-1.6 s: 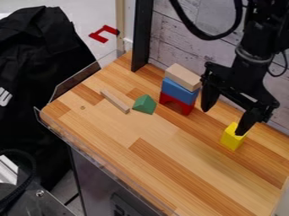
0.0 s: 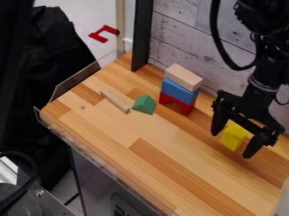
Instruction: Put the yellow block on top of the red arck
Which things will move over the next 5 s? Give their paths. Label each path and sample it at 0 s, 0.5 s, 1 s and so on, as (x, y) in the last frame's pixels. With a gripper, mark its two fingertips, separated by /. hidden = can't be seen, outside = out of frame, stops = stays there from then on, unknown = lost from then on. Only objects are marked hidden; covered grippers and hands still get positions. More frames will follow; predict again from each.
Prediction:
yellow block: (234, 136) (234, 136) (234, 136) (234, 136) (234, 136) (232, 136) (235, 116) (217, 95) (199, 74) (190, 65) (186, 64)
black robot gripper: (214, 135)/(246, 157) (215, 139)/(247, 161) (217, 135)/(249, 156) (216, 133)/(247, 153) (214, 134)/(245, 154) (217, 137)/(240, 151) (219, 119)/(242, 130) (202, 98)/(225, 109) (186, 78)/(207, 87) (176, 69)/(198, 78) (172, 68)/(194, 77)

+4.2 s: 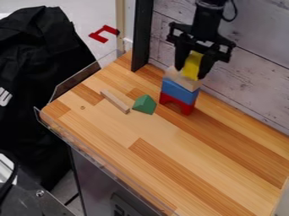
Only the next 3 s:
yellow block: (192, 66) (189, 65) (185, 64) (185, 67) stops
black robot gripper: (179, 70)/(200, 79) (175, 69)/(196, 78) (170, 68)/(192, 77) (169, 69)/(194, 79) (165, 69)/(198, 80) (179, 52)/(215, 66) (188, 72)/(225, 91)

